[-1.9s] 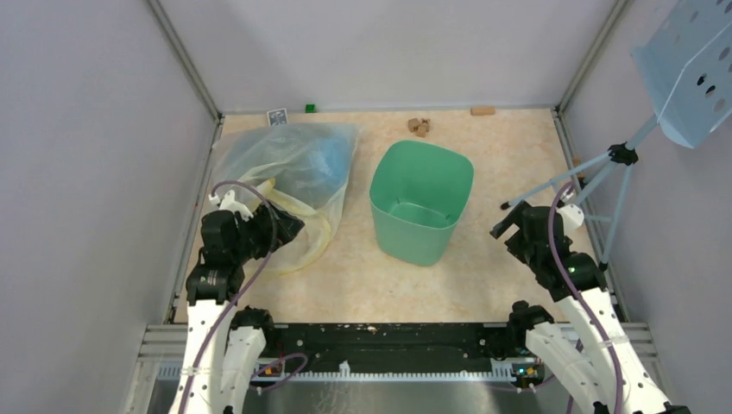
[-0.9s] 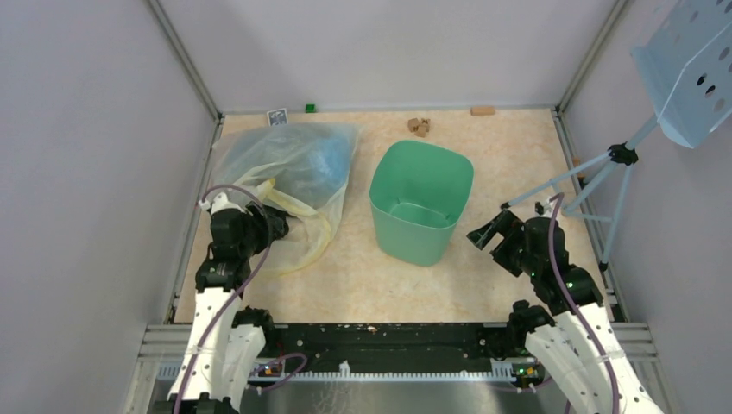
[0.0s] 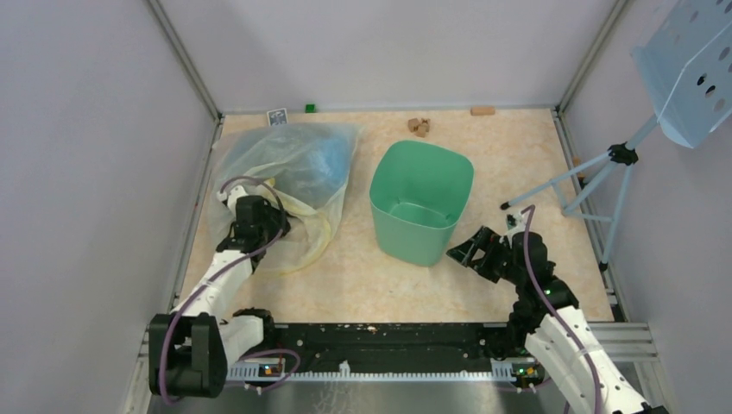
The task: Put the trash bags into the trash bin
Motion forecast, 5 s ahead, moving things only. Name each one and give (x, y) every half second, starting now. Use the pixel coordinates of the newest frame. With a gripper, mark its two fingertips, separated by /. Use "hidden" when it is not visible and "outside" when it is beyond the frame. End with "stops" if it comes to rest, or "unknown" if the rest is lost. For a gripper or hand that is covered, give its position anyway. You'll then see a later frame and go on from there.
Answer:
black trash bag: (274, 224) (272, 209) (316, 195) (326, 199) (366, 231) (402, 240) (393, 238) (383, 246) (379, 250) (377, 249) (386, 233)
green trash bin: (421, 201) (417, 196) (394, 170) (371, 150) stops
robot's left gripper: (274, 226)/(274, 226) (271, 195)/(271, 195) (304, 185)/(304, 185) (314, 189)/(314, 189) (350, 224)/(350, 224) (393, 218)/(393, 218) (348, 258)/(348, 258) (346, 262)/(346, 262) (346, 263)/(346, 263) (346, 262)/(346, 262) (318, 254)/(318, 254)
robot's right gripper: (449, 251)/(468, 262) (438, 243)/(453, 247) (420, 209)/(435, 214) (401, 183)/(416, 189) (427, 192)/(448, 195) (443, 214)/(467, 218) (436, 232)/(458, 232) (423, 256)/(440, 254) (417, 228)/(439, 231) (421, 225)/(424, 225) (457, 206)/(457, 206)

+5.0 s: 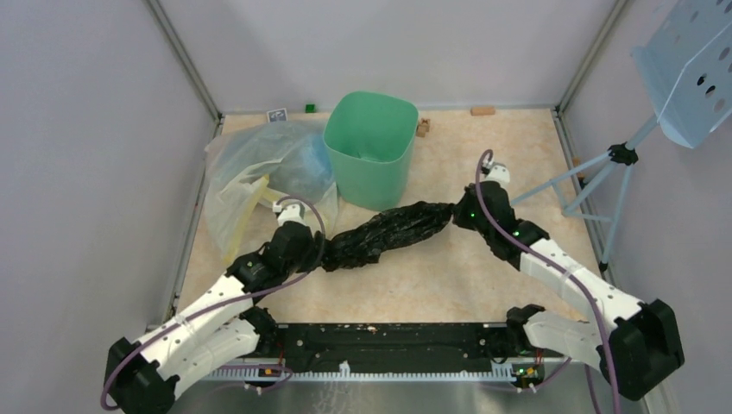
black trash bag: (385, 233) (393, 228) (392, 230) (389, 232) (388, 232) (390, 232) (392, 232) (390, 232) (393, 231) (399, 226) (403, 226)
robot's left gripper: (319, 254)/(319, 254) (312, 248)/(312, 248) (319, 230)/(319, 230) (309, 226)/(336, 220) (356, 259)/(368, 256) (378, 261)/(389, 256) (376, 256)/(388, 248) (381, 244)/(391, 235) (381, 235)/(381, 235) (372, 234)/(372, 234) (351, 243)/(351, 243)
robot's right gripper: (455, 208)/(455, 208) (472, 210)/(472, 210) (467, 211)/(467, 211) (448, 211)/(469, 213) (417, 235)/(431, 230) (446, 215)/(473, 217) (454, 213)/(474, 225) (453, 216)/(468, 230) (463, 221)/(463, 221) (481, 210)/(481, 210) (486, 212)/(487, 213)

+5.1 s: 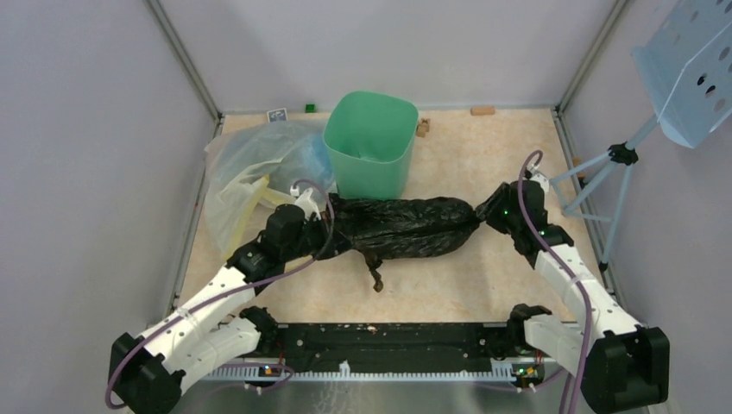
black trash bag: (403, 228) (404, 236) (403, 238) (406, 233) (402, 230) (401, 230) (415, 228) (420, 234) (422, 244) (390, 249) (382, 229)
robot's left gripper: (354, 244)/(354, 244) (359, 245)/(359, 245) (359, 246)/(359, 246) (353, 254)/(370, 259) (360, 288)/(379, 298) (373, 269)/(392, 279) (379, 255)/(379, 255) (375, 273)/(375, 273) (391, 237)/(391, 237) (371, 199)/(371, 199) (357, 174)/(357, 174)
robot's right gripper: (479, 207)/(488, 213) (452, 210)/(475, 212) (445, 221)/(448, 221) (454, 207)/(454, 207) (453, 203)/(453, 203) (453, 201)/(453, 201) (468, 199)/(468, 199) (473, 190)/(474, 190) (472, 185)/(496, 191) (465, 216)/(488, 221) (445, 249)/(461, 250)

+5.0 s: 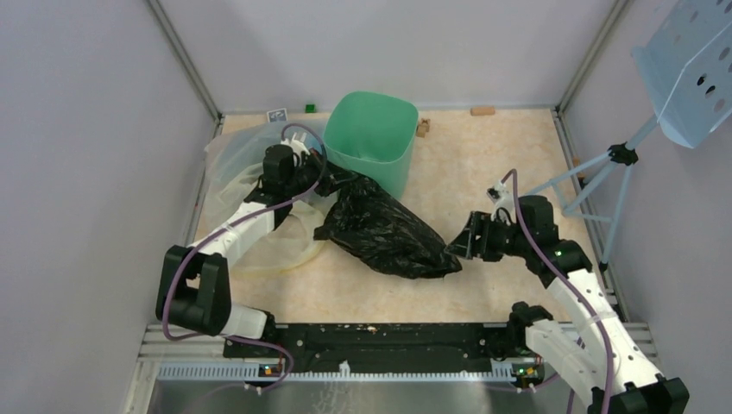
black trash bag: (382, 229) (383, 218) (382, 215) (385, 217) (385, 217) (385, 217) (385, 214) (385, 212) stops
robot's left gripper: (357, 175)/(357, 175) (350, 171)/(350, 171) (341, 181)/(350, 172) (338, 215)/(351, 215) (341, 234)/(357, 231) (352, 234)/(364, 231) (353, 221)/(353, 221) (342, 206)/(342, 206) (339, 202)/(339, 202) (317, 184)/(317, 184) (313, 178)/(313, 178)
robot's right gripper: (446, 248)/(462, 250) (445, 236)/(465, 240) (439, 226)/(459, 231) (432, 212)/(451, 217) (432, 211)/(451, 215) (433, 210)/(453, 214) (451, 210)/(470, 216) (448, 223)/(464, 230) (444, 220)/(453, 224) (465, 215)/(465, 215) (480, 207)/(480, 207)

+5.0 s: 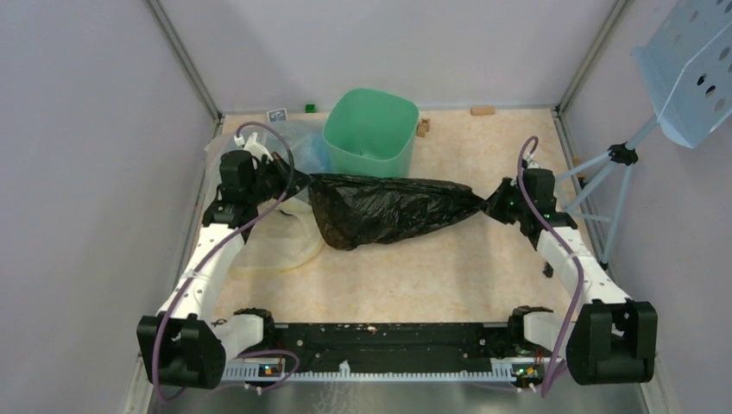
black trash bag: (387, 207) (382, 195) (382, 209) (385, 219) (385, 221) (386, 222) (387, 223) (401, 211) (396, 203) (351, 151) (328, 122)
robot's left gripper: (313, 178)/(313, 178) (311, 151)/(311, 151) (313, 171)/(330, 163) (297, 218)/(320, 212) (316, 254)/(335, 248) (342, 279)/(362, 272) (351, 258)/(351, 257) (334, 223)/(334, 223) (336, 189)/(336, 189) (301, 114)/(301, 114) (315, 55)/(315, 55)
robot's right gripper: (481, 206)/(481, 206) (482, 197)/(482, 197) (479, 199)/(479, 199) (477, 200)/(477, 200) (477, 200)/(477, 200) (476, 204)/(476, 204) (475, 204)/(475, 204) (490, 199)/(490, 199) (481, 192)/(481, 192) (459, 112)/(459, 112) (408, 96)/(408, 96)

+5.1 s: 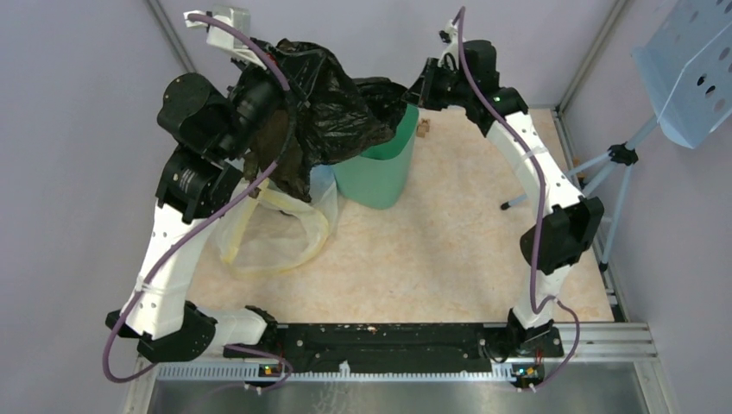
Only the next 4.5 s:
black trash bag: (325, 117) (332, 100) (345, 96) (357, 93) (370, 104) (370, 108) (374, 114) stops
robot's left gripper: (321, 50)/(321, 50) (336, 30)/(336, 30) (373, 34)/(373, 34) (408, 61)/(408, 61) (418, 74)/(418, 74) (422, 83)/(422, 83) (435, 99)/(435, 99) (434, 100)/(434, 100) (435, 105)/(435, 105) (435, 108)/(435, 108)
robot's right gripper: (401, 98)/(404, 98) (402, 97)/(417, 96) (390, 108)/(393, 108) (426, 108)/(430, 108) (440, 120)/(457, 121) (414, 133)/(429, 131) (394, 152)/(408, 149) (389, 143)/(401, 142) (382, 139)/(394, 138) (381, 140)/(382, 140)

